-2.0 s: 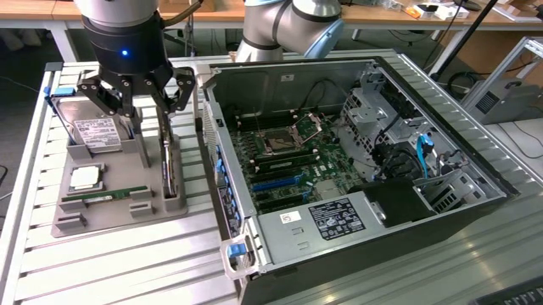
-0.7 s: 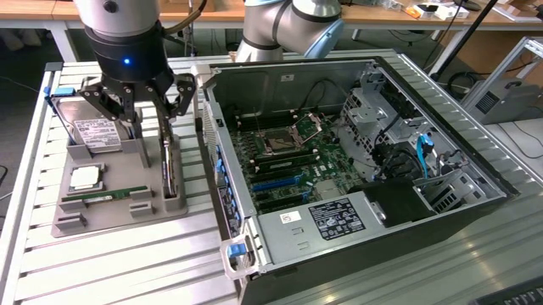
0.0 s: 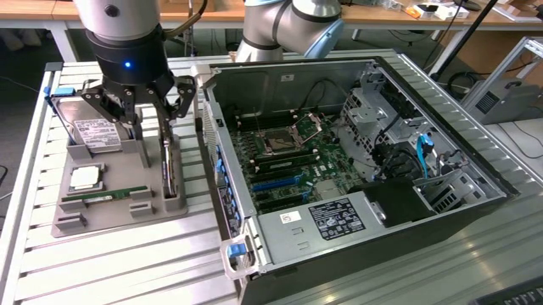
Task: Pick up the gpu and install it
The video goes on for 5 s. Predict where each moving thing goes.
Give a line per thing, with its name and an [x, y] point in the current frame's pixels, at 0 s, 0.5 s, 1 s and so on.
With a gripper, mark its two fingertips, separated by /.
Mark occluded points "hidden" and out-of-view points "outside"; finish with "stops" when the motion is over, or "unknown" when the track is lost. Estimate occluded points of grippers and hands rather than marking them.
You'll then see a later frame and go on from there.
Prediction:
gripper: [167, 133]/[141, 135] [168, 134]/[141, 136] [168, 135]/[142, 138] [168, 137]/[142, 139] [168, 138]/[142, 140] [168, 139]/[143, 141] [169, 140]/[143, 142] [169, 141]/[143, 143] [169, 144]/[144, 146] stops

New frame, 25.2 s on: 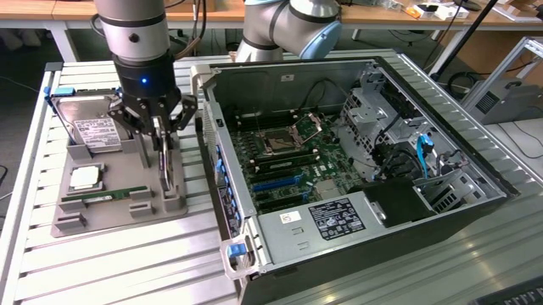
graphics card: [164, 155] [163, 154] [163, 153] [163, 152] [163, 151] [162, 149] [162, 148] [161, 146] [161, 145] stops
gripper: [169, 145]/[159, 146] [168, 144]/[158, 145] [168, 143]/[158, 144] [168, 142]/[158, 143] [168, 141]/[158, 142] [168, 140]/[157, 141] [167, 138]/[157, 139] [167, 137]/[157, 138] [167, 135]/[156, 136] stops

